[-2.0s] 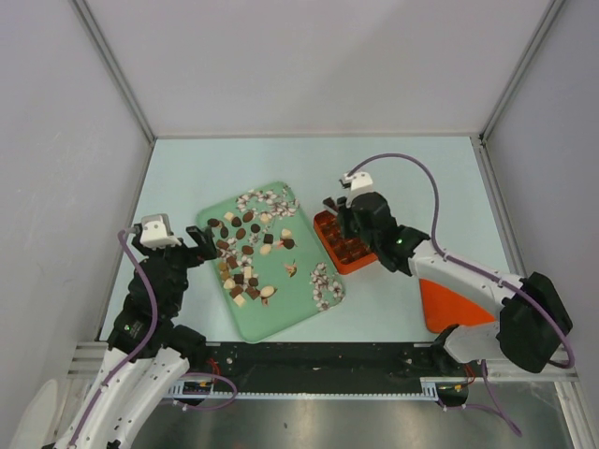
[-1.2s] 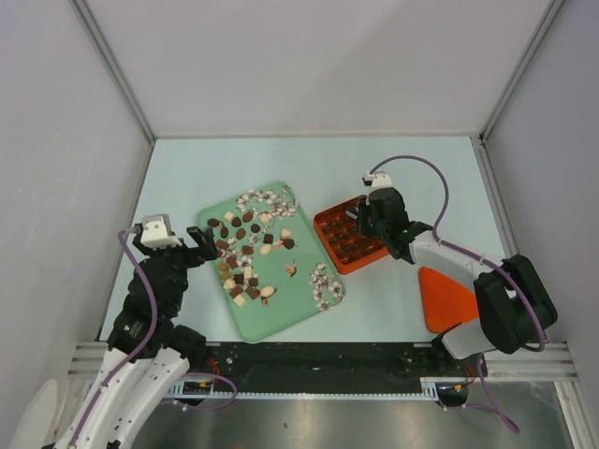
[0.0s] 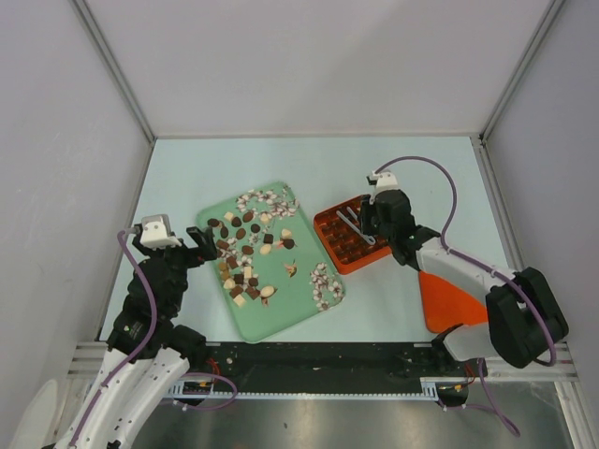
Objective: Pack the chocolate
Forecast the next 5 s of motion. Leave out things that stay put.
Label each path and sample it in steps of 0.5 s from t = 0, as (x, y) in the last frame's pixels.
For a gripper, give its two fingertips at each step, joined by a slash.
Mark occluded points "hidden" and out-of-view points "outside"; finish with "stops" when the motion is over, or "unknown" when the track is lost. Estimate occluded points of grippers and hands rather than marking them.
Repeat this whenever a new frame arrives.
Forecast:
metal tongs: (357, 225) (356, 224) (356, 224) (352, 223) (321, 237) (301, 245) (298, 249) (298, 253) (299, 252) (291, 260) (283, 268)
robot's left gripper: (175, 232)/(209, 226) (175, 232)/(209, 226) (177, 232)/(210, 227) (198, 231)/(230, 229) (258, 229)/(279, 227) (277, 239)/(287, 235) (284, 241)/(284, 241) (281, 245)/(281, 245) (281, 242)/(281, 242) (281, 245)/(281, 241) (216, 224)/(235, 217)
robot's right gripper: (359, 216)/(365, 216) (356, 226)/(363, 224) (357, 232)/(359, 232) (357, 228)/(357, 228) (315, 252)/(315, 252) (301, 255)/(301, 255) (294, 263)/(297, 259) (289, 268)/(310, 249) (288, 265)/(306, 249) (295, 257)/(299, 253) (287, 273)/(291, 268)

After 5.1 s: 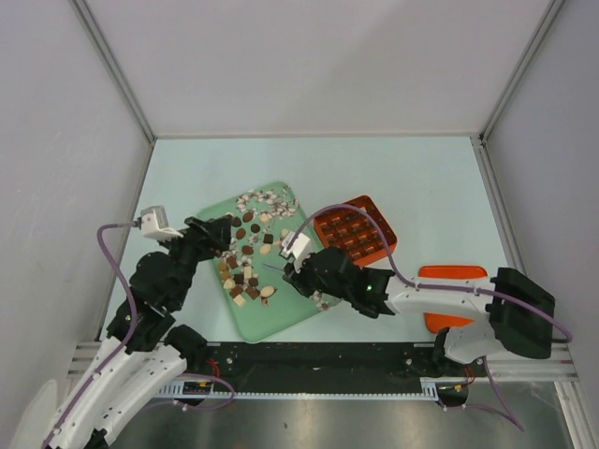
metal tongs: (283, 268) (272, 287) (269, 292) (268, 294) (267, 295) (266, 295) (265, 295) (275, 282) (295, 255) (318, 228) (339, 223)
brown rectangular chocolate: (253, 293) (253, 293) (252, 293) (252, 292) (252, 291) (251, 292) (250, 292) (260, 277) (281, 248) (304, 217) (327, 213)
robot's left gripper: (207, 223)/(229, 215) (177, 233)/(210, 227) stops
robot's right gripper: (284, 276)/(288, 271) (274, 295)/(277, 291) (274, 299)/(278, 294) (272, 300)/(278, 294) (269, 299)/(275, 292) (265, 302)/(272, 295) (264, 303)/(270, 296) (265, 302)/(269, 297) (273, 295)/(276, 290) (321, 232)/(326, 229) (354, 217)/(359, 216)

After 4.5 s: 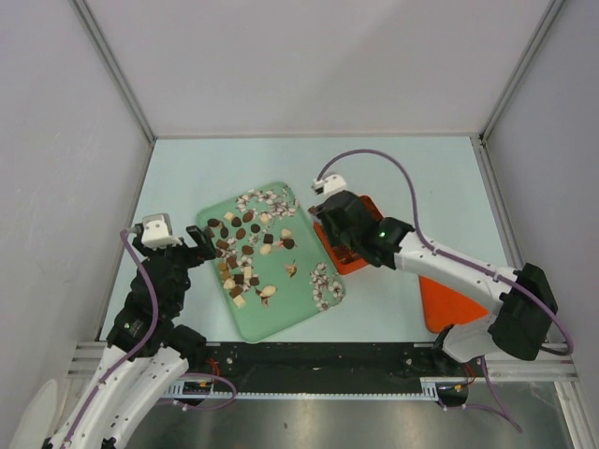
metal tongs: (326, 223) (341, 223) (350, 224) (349, 223) (350, 220) (345, 220) (310, 253) (277, 276) (263, 273) (263, 274) (288, 256)
brown rectangular chocolate: (313, 210) (329, 213) (338, 215) stops
white rectangular chocolate: (248, 272) (248, 272) (248, 272) (248, 272) (248, 272) (248, 272) (248, 272) (248, 272) (248, 272) (247, 271) (273, 260)
robot's right gripper: (327, 228)/(332, 226) (353, 219)/(358, 217) (348, 226)/(353, 225) (348, 226)/(352, 224) (348, 222)/(356, 219) (346, 222)/(352, 220) (303, 259)/(307, 256) (282, 286)/(284, 282) (262, 277)/(265, 272) (264, 280)/(267, 275) (299, 260)/(302, 256)

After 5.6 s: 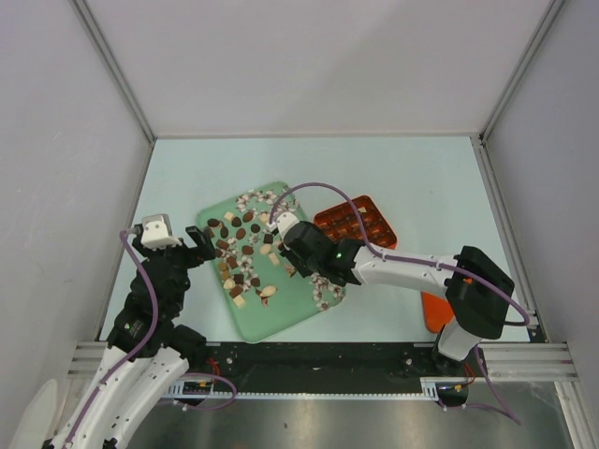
metal tongs: (292, 257) (288, 262) (288, 263) (287, 263) (287, 264) (290, 263) (311, 253) (332, 242) (373, 234) (376, 240) (375, 241)
white rectangular chocolate: (274, 259) (274, 259) (274, 260) (275, 261) hidden hidden hidden hidden (366, 225) (365, 232) (365, 235)
robot's right gripper: (295, 262)/(299, 258) (284, 265)/(288, 262) (283, 266)/(288, 262) (283, 267)/(289, 263) (284, 268)/(290, 264) (283, 271)/(290, 266) (287, 272)/(292, 268) (322, 241)/(328, 239) (374, 238)/(380, 238) (373, 245)/(379, 244) (372, 246)/(381, 244)

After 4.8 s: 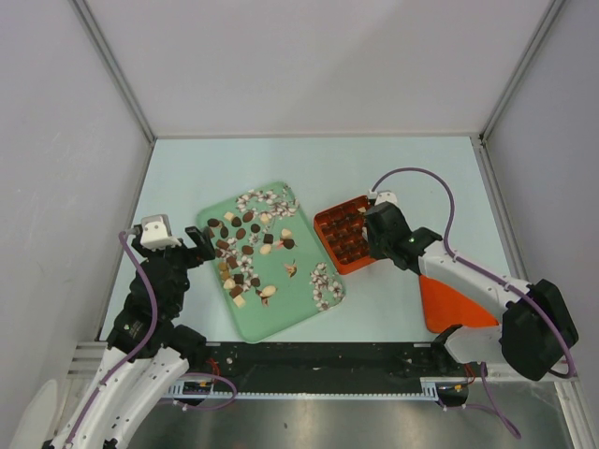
metal tongs: (376, 240) (373, 242) (354, 247) (306, 267) (276, 280) (270, 281) (268, 281) (267, 282) (267, 283) (282, 271) (332, 250)
dark square chocolate: (255, 283) (255, 283) (255, 283) (255, 283) (255, 283) (255, 283) (255, 283) (255, 281) (255, 281) (269, 265) (320, 240)
robot's right gripper: (373, 247)/(379, 246) (372, 244)/(381, 243) (350, 249)/(355, 247) (299, 273)/(302, 269) (274, 288)/(277, 283) (270, 287)/(274, 281) (269, 286)/(273, 278) (269, 287)/(273, 278) (270, 286)/(273, 280) (281, 274)/(284, 269) (339, 242)/(344, 239)

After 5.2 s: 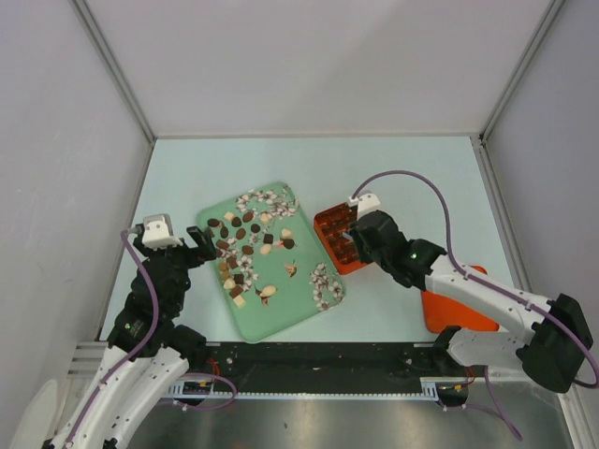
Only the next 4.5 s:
metal tongs: (358, 241) (369, 255) (368, 257) (363, 257) (354, 255) (318, 255) (290, 247) (279, 243) (280, 248) (281, 254)
dark square chocolate: (345, 231) (357, 247) (357, 250) (356, 251) hidden hidden hidden hidden hidden hidden
white oval chocolate: (266, 249) (266, 249) (266, 249) (266, 249) (266, 249) (266, 249) (266, 249) (266, 249) (267, 257) (268, 268)
robot's right gripper: (357, 244)/(363, 242) (367, 258)/(373, 256) (366, 261)/(374, 258) (366, 260)/(374, 257) (355, 258)/(360, 256) (314, 259)/(318, 255) (281, 247)/(284, 243) (278, 246)/(281, 242) (277, 254)/(280, 250) (283, 264)/(286, 260)

